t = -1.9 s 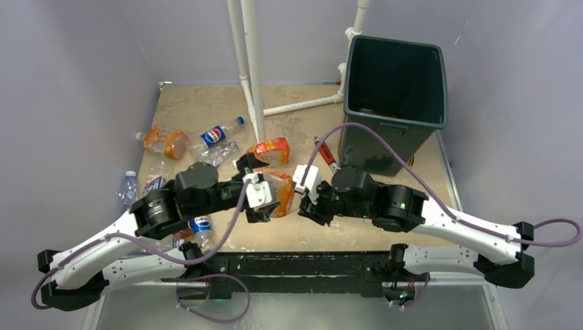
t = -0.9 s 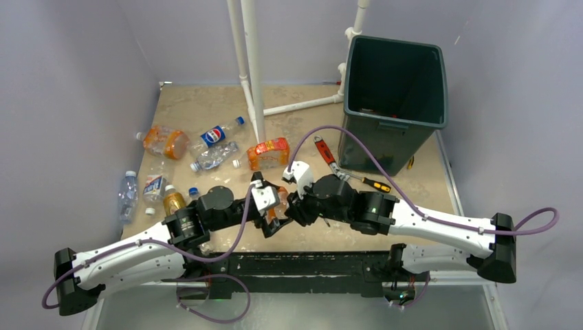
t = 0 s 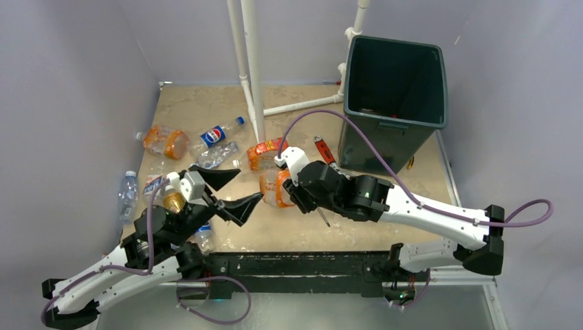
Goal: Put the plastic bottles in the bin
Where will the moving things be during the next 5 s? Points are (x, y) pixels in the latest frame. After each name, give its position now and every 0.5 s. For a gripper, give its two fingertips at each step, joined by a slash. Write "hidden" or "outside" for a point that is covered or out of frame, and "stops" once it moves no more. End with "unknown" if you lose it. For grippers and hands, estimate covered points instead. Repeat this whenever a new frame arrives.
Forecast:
large orange-label plastic bottle: (280, 189) (278, 194) (276, 199) (276, 198) (281, 202) (290, 213) (296, 219) (298, 218) (301, 218) stops
robot's left gripper: (242, 169)/(263, 192) (232, 168)/(255, 184) (214, 170)/(235, 181) (213, 170)/(235, 181) (214, 171)/(235, 181) (216, 172)/(240, 180) (257, 169)/(286, 180) (273, 159)/(298, 176) (260, 183)/(284, 197) (257, 184)/(281, 194) (243, 183)/(267, 189)
robot's right gripper: (292, 197)/(299, 189) (289, 204)/(295, 196) (284, 204)/(289, 195) (290, 206)/(294, 197) (287, 205)/(294, 194) (292, 211)/(308, 194) (303, 212)/(324, 204) (312, 217)/(331, 212) (304, 219)/(325, 215) (290, 206)/(316, 200) (294, 213)/(321, 206)

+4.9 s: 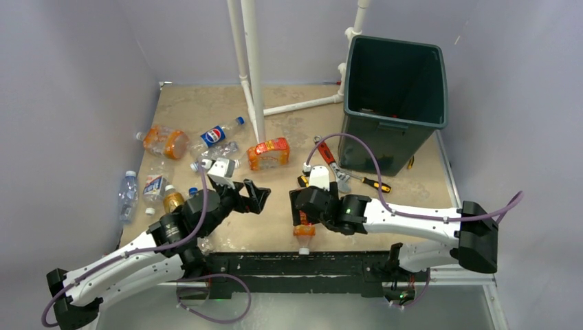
large orange-label plastic bottle: (304, 219) (303, 211) (301, 196) (292, 158) (288, 160) (288, 161) (289, 162) (287, 160) (272, 154) (286, 165) (297, 167)
robot's left gripper: (245, 183)/(269, 189) (239, 184)/(263, 190) (231, 179)/(253, 183) (240, 168)/(247, 188) (270, 180)/(271, 207) (280, 186)/(279, 204) (282, 194)/(281, 204) (275, 193)/(275, 202) (267, 189)/(267, 198) (270, 185)/(273, 194) (259, 180)/(264, 190)
robot's right gripper: (294, 212)/(321, 205) (294, 212)/(316, 207) (292, 196)/(304, 190) (291, 167)/(296, 153) (300, 171)/(298, 154) (299, 175)/(296, 158) (301, 175)/(297, 158) (300, 180)/(297, 159) (307, 178)/(312, 146) (360, 164)/(371, 125) (305, 176)/(323, 139)

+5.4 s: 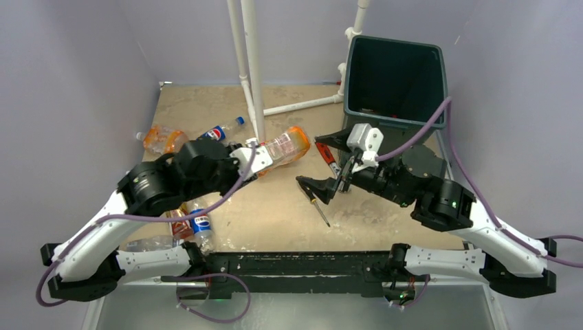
large orange-label plastic bottle: (280, 151) (289, 166) (291, 175) (289, 176) (285, 178) (292, 178) (301, 182) (299, 187) (314, 176) (345, 135) (380, 87)
robot's left gripper: (242, 166)/(247, 176) (246, 171)/(247, 182) (250, 176)/(251, 187) (253, 174)/(254, 185) (251, 177)/(252, 189) (235, 149)/(249, 180) (260, 132)/(275, 168) (300, 160)/(301, 170) (299, 148)/(302, 159) (339, 93)/(345, 103) (360, 55)/(369, 65)
robot's right gripper: (296, 175)/(314, 138) (294, 183)/(310, 147) (292, 186)/(304, 149) (282, 191)/(289, 156) (282, 186)/(284, 169) (296, 182)/(302, 164) (292, 195)/(297, 176) (299, 196)/(303, 176) (296, 203)/(305, 167) (383, 189)/(393, 158) (381, 192)/(389, 162)

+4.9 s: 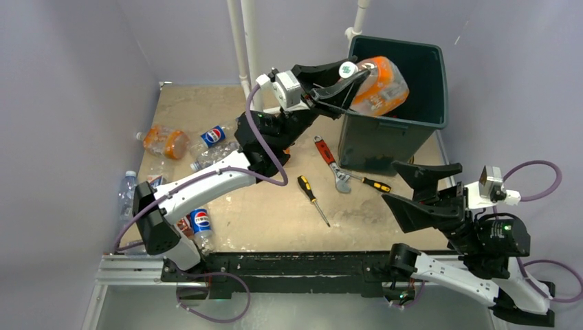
large orange-label plastic bottle: (377, 86) (399, 95) (367, 106) stops
flattened orange-label plastic bottle: (266, 155) (266, 155) hidden hidden (266, 155) (266, 155) (266, 155) (266, 156) (262, 157) (251, 159) (243, 183)
robot's left gripper: (359, 58)/(368, 68) (392, 70)/(401, 78) (367, 46)/(395, 73) (223, 111)/(246, 117) (218, 166)/(244, 157) (224, 176)/(230, 154) (233, 177)/(233, 157) (237, 169)/(237, 155) (235, 163)/(235, 156) (216, 153)/(219, 147) (217, 153)/(225, 154)
robot's right gripper: (383, 191)/(391, 161) (364, 207)/(368, 173) (364, 212)/(366, 175) (291, 200)/(305, 175) (277, 205)/(292, 184) (287, 207)/(301, 187) (289, 207)/(303, 187) (289, 207)/(303, 186) (292, 207)/(306, 186) (286, 207)/(300, 182) (275, 204)/(288, 173)

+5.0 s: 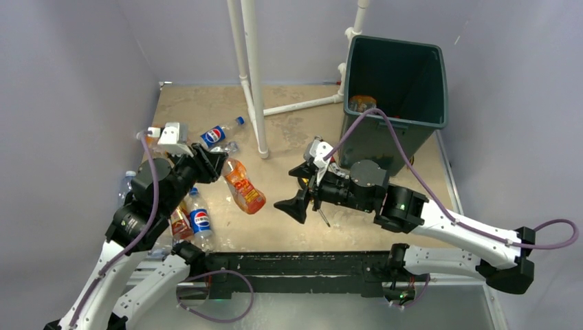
flattened orange-label plastic bottle: (242, 185) (249, 181) (254, 180) (278, 184) (294, 194) (283, 200) (271, 198) (271, 188) (268, 184) (265, 183) (273, 173)
robot's left gripper: (218, 152)/(226, 153) (228, 147)/(236, 147) (230, 145)/(238, 145) (214, 143)/(236, 153) (257, 162)/(257, 193) (258, 170)/(251, 202) (262, 182)/(260, 194) (263, 173)/(264, 183) (256, 171)/(259, 181) stops
robot's right gripper: (274, 203)/(287, 173) (253, 196)/(270, 172) (243, 185)/(256, 174) (272, 190)/(279, 180) (293, 209)/(294, 195) (276, 212)/(276, 199) (266, 209)/(267, 196) (274, 207)/(283, 173) (278, 158)/(296, 133) (253, 167)/(271, 147) (257, 154)/(264, 147)

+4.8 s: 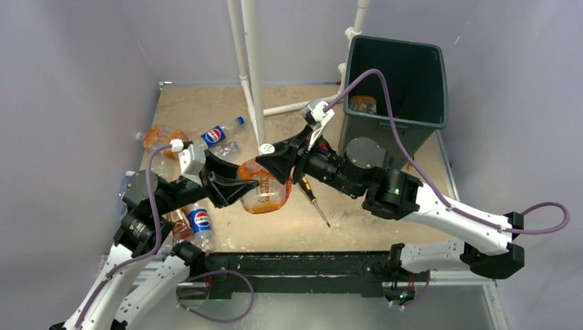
flattened orange-label plastic bottle: (264, 183) (291, 152) (410, 71) (389, 86) (380, 106) hidden hidden hidden hidden hidden hidden
robot's left gripper: (255, 170)/(259, 180) (226, 147)/(247, 167) (202, 145)/(225, 148) (203, 151)/(222, 147) (193, 162)/(213, 150) (187, 165)/(210, 150) (184, 173)/(211, 157) (185, 175)/(208, 157) (197, 179)/(202, 155) (199, 178)/(199, 155) (202, 168)/(201, 153)
robot's right gripper: (257, 155)/(266, 146) (296, 124)/(305, 117) (435, 35)/(450, 40) (402, 46)/(413, 49) (376, 61)/(407, 72) (371, 86)/(401, 72) (309, 162)/(322, 137) (281, 203)/(295, 183) (291, 206)/(305, 185) stops

